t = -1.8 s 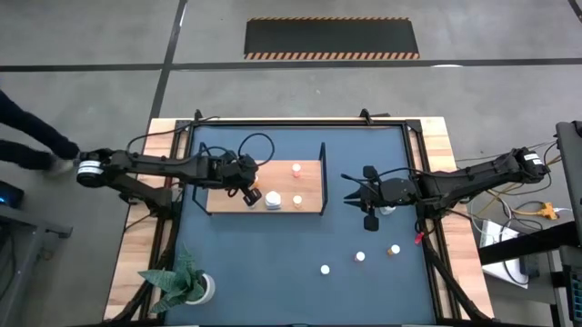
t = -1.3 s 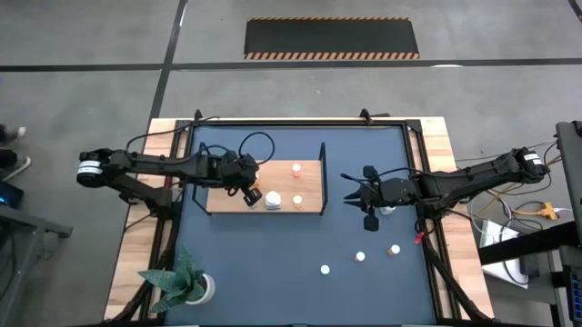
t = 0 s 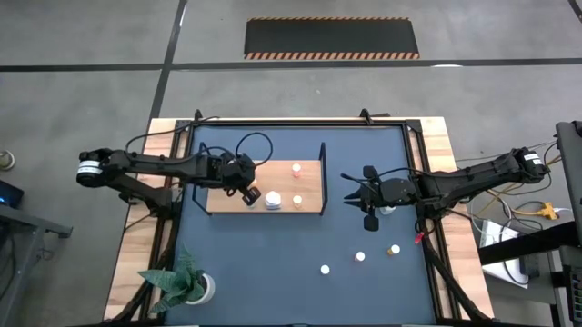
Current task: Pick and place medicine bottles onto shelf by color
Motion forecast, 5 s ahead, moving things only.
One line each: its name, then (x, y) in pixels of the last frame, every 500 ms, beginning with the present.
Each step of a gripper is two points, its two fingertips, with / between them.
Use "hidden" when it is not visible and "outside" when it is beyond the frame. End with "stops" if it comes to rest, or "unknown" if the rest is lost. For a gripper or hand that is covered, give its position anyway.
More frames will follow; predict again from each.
robot's left gripper: (251, 179)/(251, 179) (253, 179)/(253, 179) (251, 179)/(251, 179) (253, 176)/(253, 176) (254, 178)/(254, 178) (251, 178)/(251, 178) (250, 177)/(250, 177) (258, 174)/(258, 174) (273, 207)/(273, 207) (273, 217)/(273, 217) (272, 207)/(272, 207)

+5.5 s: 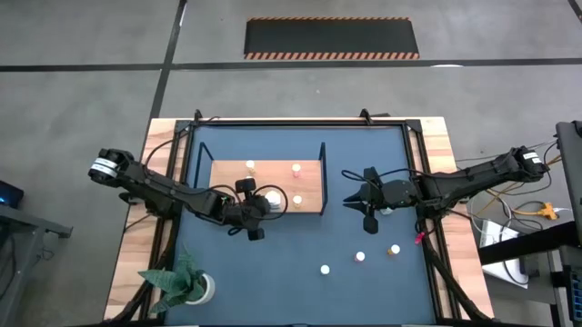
robot's left gripper: (269, 206)/(269, 206) (283, 211)/(283, 211) (287, 218)/(287, 218) (287, 218)/(287, 218) (282, 232)/(282, 232) (278, 244)/(278, 244) (278, 243)/(278, 243) (273, 228)/(273, 228) (263, 222)/(263, 222) (254, 215)/(254, 215) (253, 215)/(253, 215)
robot's right gripper: (343, 204)/(343, 202) (343, 204)/(343, 202) (342, 235)/(341, 233) (337, 261)/(336, 257) (328, 275)/(325, 260) (325, 276)/(323, 263) (325, 275)/(324, 268) (316, 255)/(316, 248) (294, 202)/(294, 195) (290, 171)/(291, 164) (290, 177)/(292, 172)

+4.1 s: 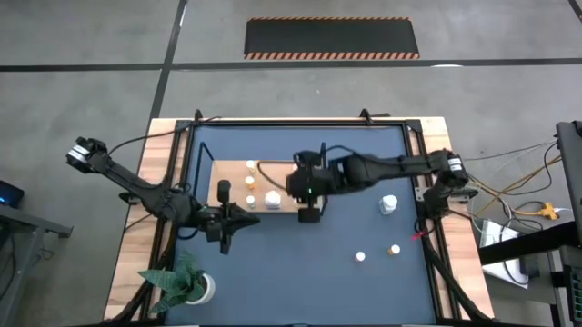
robot's right gripper: (293, 193)/(293, 186) (291, 169)/(292, 163) (290, 178)/(292, 172) (289, 183)/(290, 177) (290, 184)/(291, 177) (289, 184)/(291, 175) (289, 178)/(289, 177) (289, 179)/(289, 179) (291, 180)/(291, 179) stops

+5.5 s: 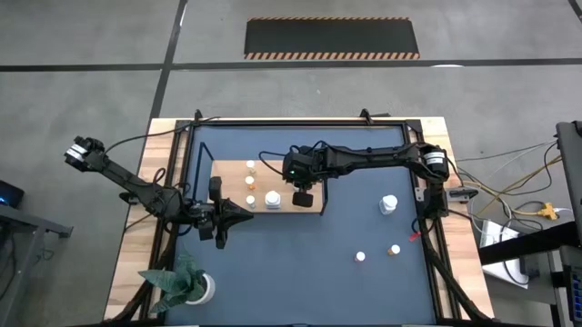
large white medicine bottle: (388, 204) (388, 204) (388, 204) (388, 204) hidden hidden (388, 204) (388, 204) (384, 205) (368, 216) (343, 230)
robot's left gripper: (254, 215)/(254, 215) (254, 215)/(254, 215) (254, 215)/(254, 215) (253, 215)/(253, 215) (253, 214)/(253, 214) (253, 214)/(253, 214) (253, 214)/(253, 214) (253, 214)/(253, 214) (253, 214)/(253, 214) (261, 219)/(261, 219) (283, 228)/(283, 235)
robot's right gripper: (296, 180)/(296, 180) (294, 177)/(294, 177) (301, 175)/(301, 175) (334, 209)/(334, 209) (378, 207)/(378, 207) (390, 200)/(394, 198) (382, 204)/(400, 198) (381, 205)/(397, 200) (384, 204)/(393, 201) (369, 214)/(376, 205) (338, 237)/(339, 225)

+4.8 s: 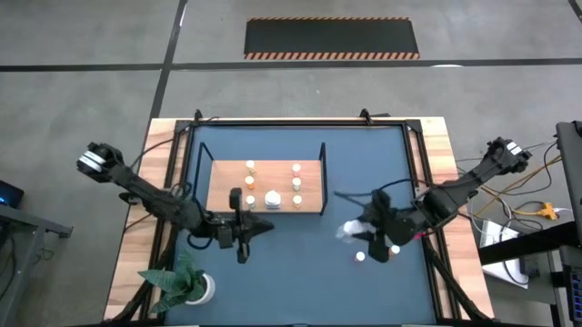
large white medicine bottle: (350, 230) (332, 231) (314, 232) (303, 235) (302, 241) (296, 256) (296, 263) (300, 260) (308, 244) (321, 218) (334, 191)
robot's left gripper: (274, 226)/(274, 227) (293, 227)/(294, 244) (299, 230)/(297, 250) (298, 226)/(298, 243) (299, 229)/(298, 239) (293, 256)/(287, 266) (296, 258)/(290, 268) (300, 253)/(295, 263) (300, 252)/(295, 263) (302, 236)/(296, 254) (302, 209)/(303, 228)
robot's right gripper: (352, 234)/(354, 222) (322, 239)/(322, 226) (310, 242)/(310, 229) (310, 238)/(311, 225) (310, 243)/(311, 226) (334, 261)/(325, 236) (313, 268)/(305, 246) (305, 273)/(293, 253) (301, 269)/(293, 256) (311, 258)/(303, 243) (325, 194)/(335, 182)

